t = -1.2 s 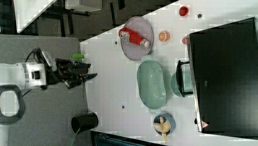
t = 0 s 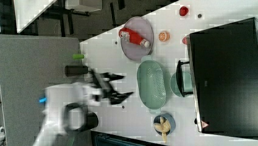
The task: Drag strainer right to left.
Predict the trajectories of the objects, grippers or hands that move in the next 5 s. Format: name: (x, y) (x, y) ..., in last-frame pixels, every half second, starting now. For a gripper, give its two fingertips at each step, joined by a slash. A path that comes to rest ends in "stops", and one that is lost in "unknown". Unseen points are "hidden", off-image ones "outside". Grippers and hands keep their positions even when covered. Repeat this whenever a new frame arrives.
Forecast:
green oval strainer: (152, 85) (152, 85) (150, 85) (147, 85) (144, 85) (140, 86) (134, 89) (128, 91) (124, 90) (118, 90) (113, 90)
black robot gripper: (125, 77)/(134, 93) (143, 77)/(148, 93) (152, 78)/(155, 94) (148, 79)/(151, 94) (143, 80)/(146, 95) (138, 82)/(141, 96) (132, 84)/(134, 98) (125, 85)/(126, 99) (119, 83)/(120, 97) (115, 83)/(116, 96) (111, 83)/(112, 96)

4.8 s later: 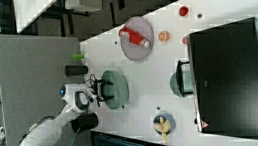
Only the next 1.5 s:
green oval strainer: (114, 90) (112, 90) (109, 91) (107, 91)
black robot gripper: (114, 83)/(114, 96) (108, 83)/(109, 97) (102, 83)/(103, 97) (96, 83)/(98, 97)

